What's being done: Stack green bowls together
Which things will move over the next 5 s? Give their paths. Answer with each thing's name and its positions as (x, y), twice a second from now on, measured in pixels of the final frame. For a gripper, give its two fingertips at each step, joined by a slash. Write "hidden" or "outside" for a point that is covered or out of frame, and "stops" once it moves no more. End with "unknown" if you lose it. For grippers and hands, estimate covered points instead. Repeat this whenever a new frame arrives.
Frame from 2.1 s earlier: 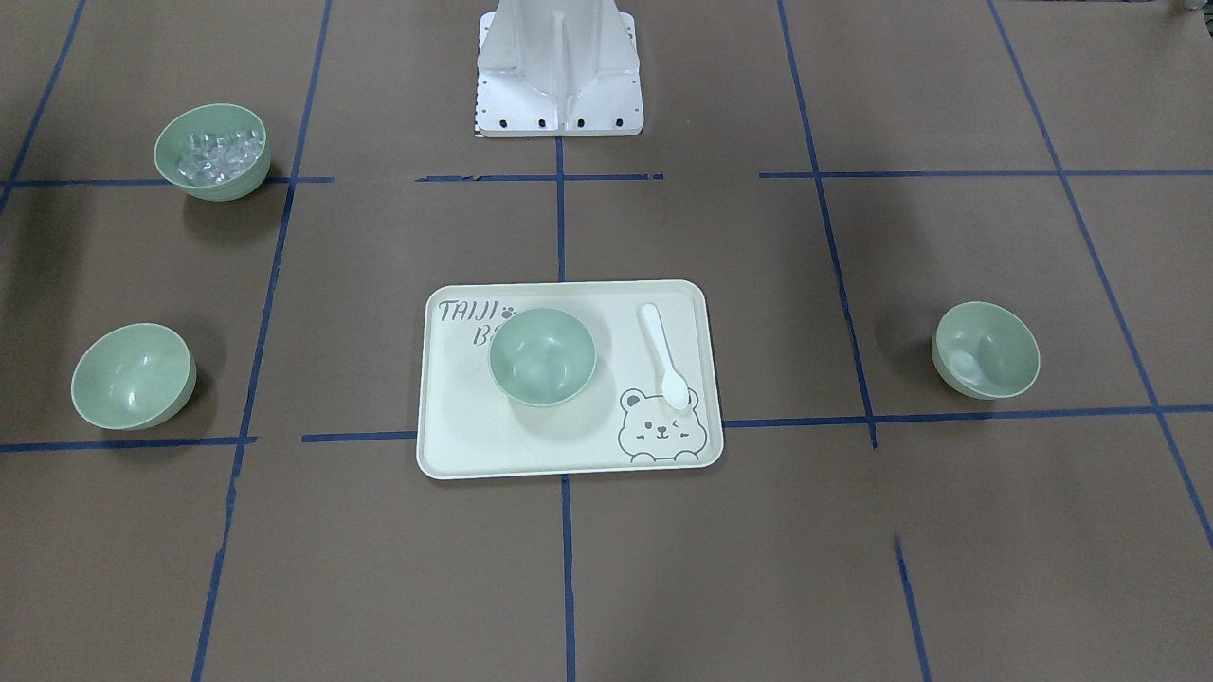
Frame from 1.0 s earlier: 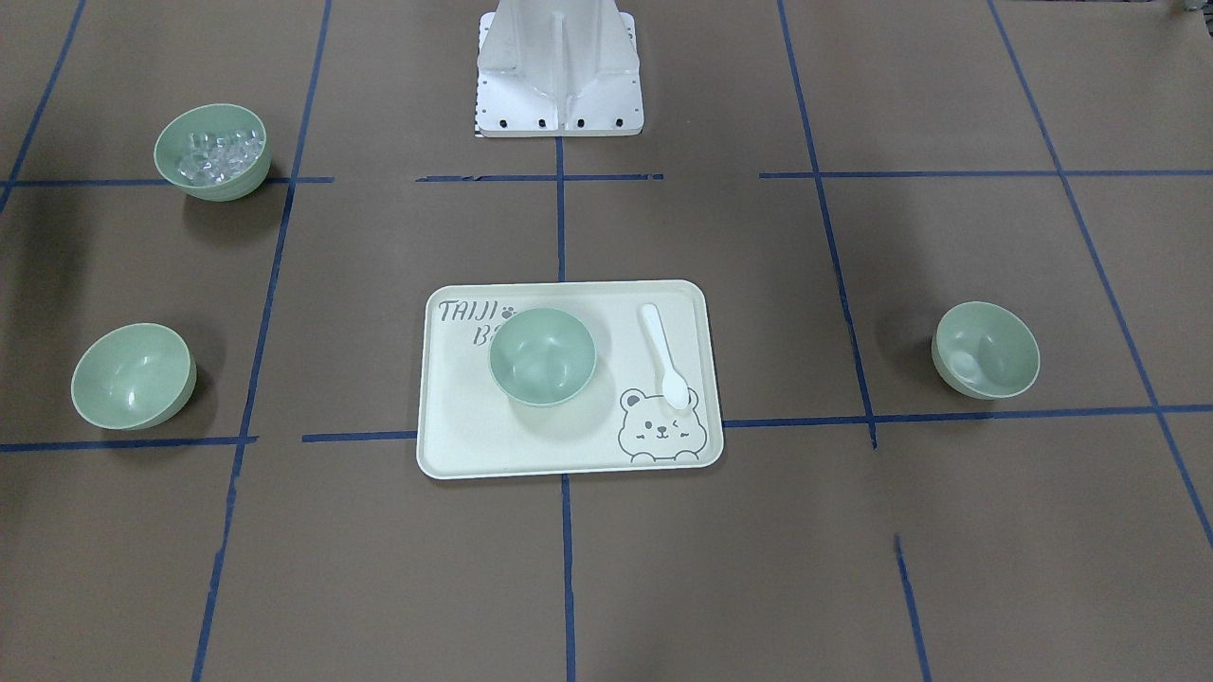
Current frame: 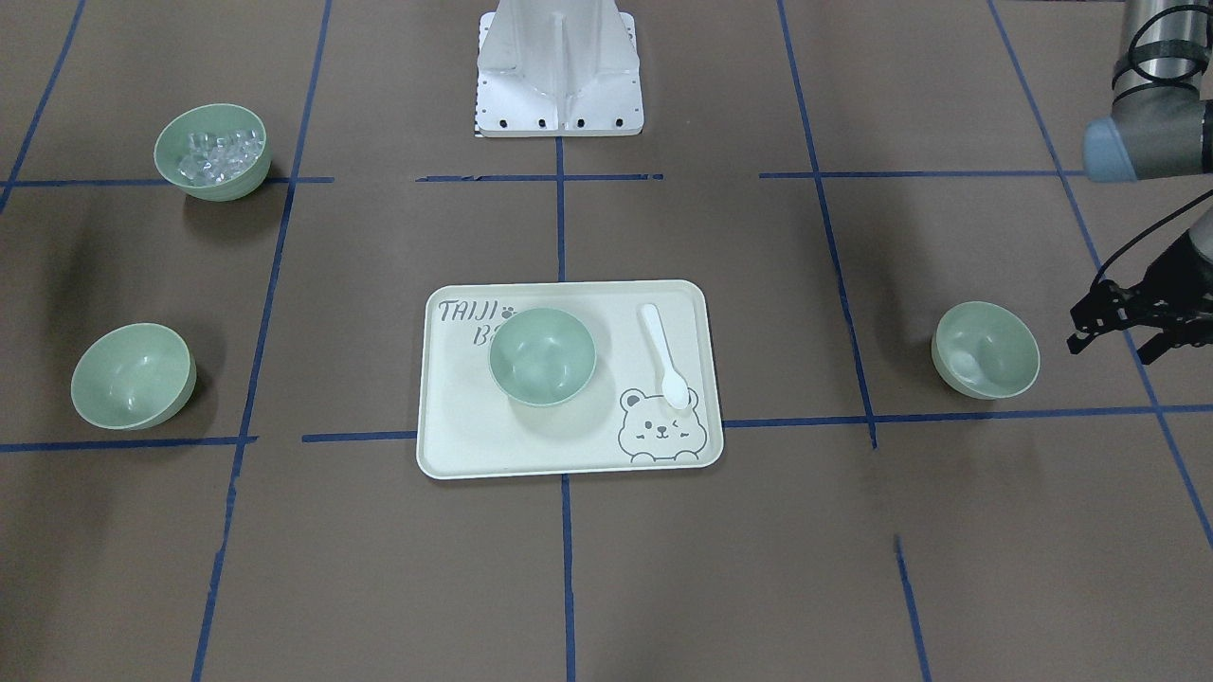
empty green bowl: (986, 350) (960, 356) (933, 362) (907, 367) (741, 366) (567, 364) (546, 342) stops
robot's left gripper: (1134, 361)/(1069, 351) (1065, 364)/(1016, 360) (1028, 361)/(1025, 361) (964, 370)/(961, 370) (715, 371)/(712, 372) (595, 343)/(592, 344) (595, 334)/(592, 335) (597, 334)/(594, 334) (597, 335)/(594, 335) (597, 335)/(595, 336) (622, 339)/(593, 342)

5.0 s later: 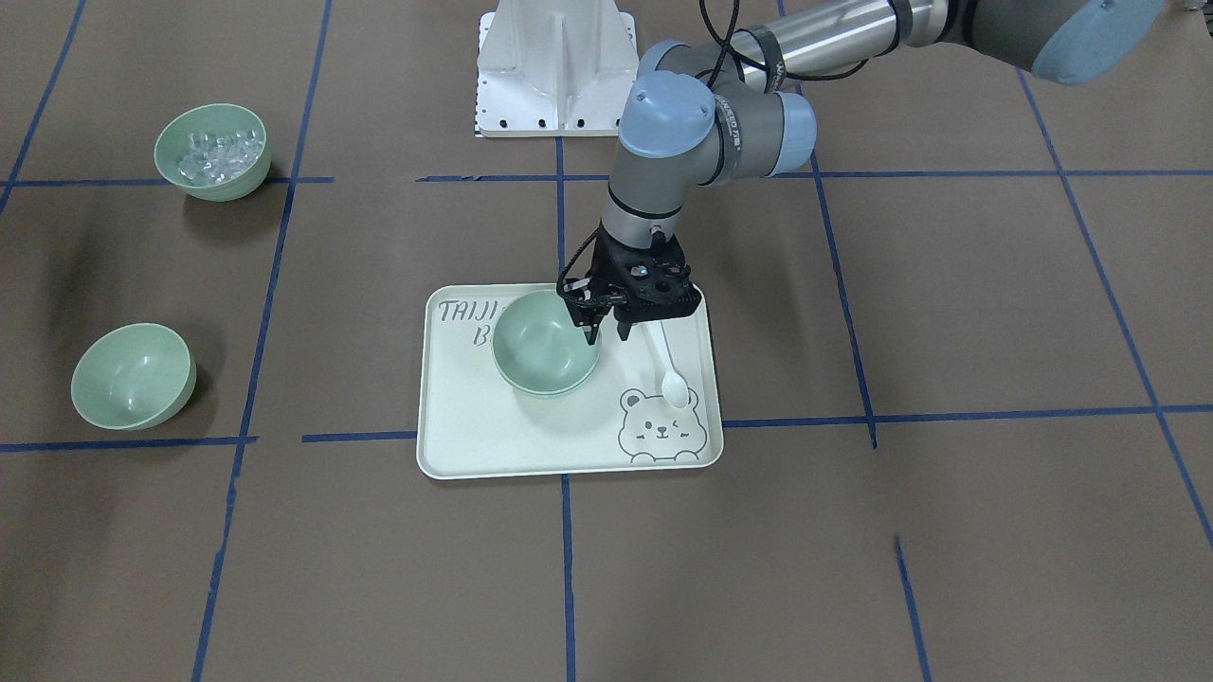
empty green bowl: (133, 377) (133, 377) (133, 377) (133, 377) (133, 377) (133, 377) (133, 377) (164, 378) (274, 372) (442, 343) (527, 330)
robot's left gripper: (622, 339)/(593, 342) (789, 354)/(716, 348) (1129, 368)/(1043, 348) outside outside outside outside outside outside outside outside
robot's right gripper: outside outside (7, 364)/outside (43, 366)/outside (87, 367)/(4, 381) (126, 370)/(56, 384) (118, 385)/(74, 396) (111, 386)/(108, 387) (215, 395)/(212, 396) (406, 355)/(403, 356) (486, 332)/(483, 332)

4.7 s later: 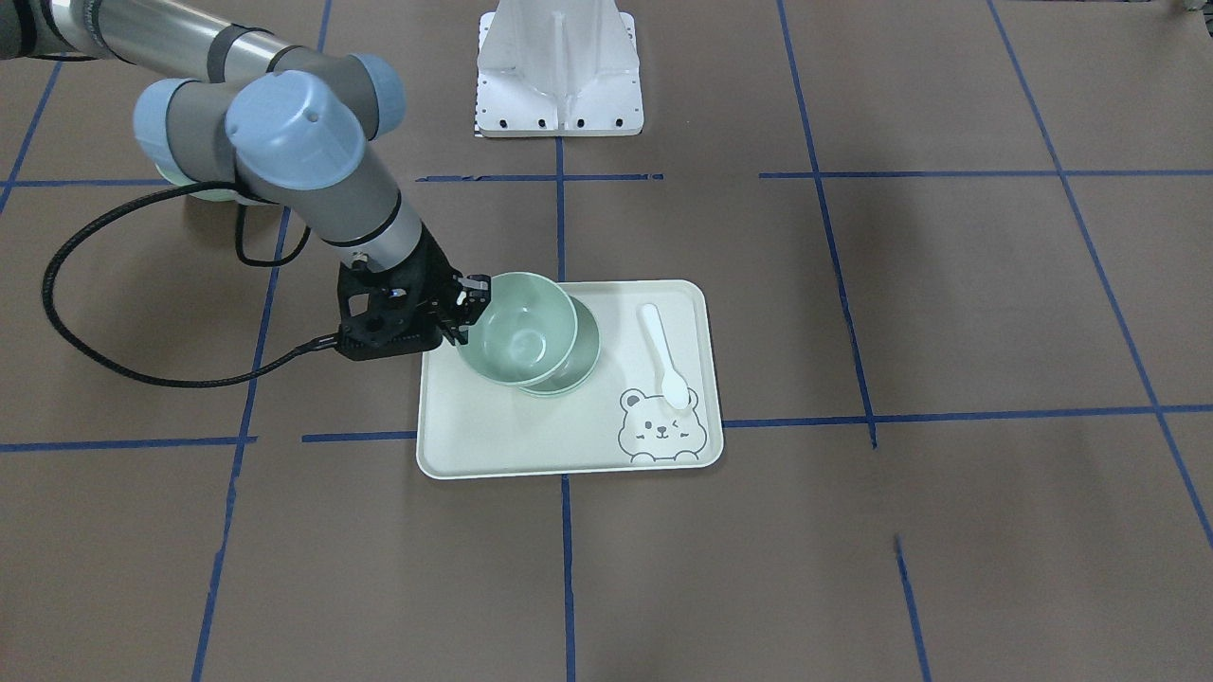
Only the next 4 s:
empty green bowl: (517, 330) (535, 331) (545, 333) stops
robot's right gripper: (461, 340)/(458, 340) (493, 333)/(490, 333) (494, 338)/(489, 339) (514, 339)/(459, 343) (353, 398)/(269, 413) outside outside outside outside

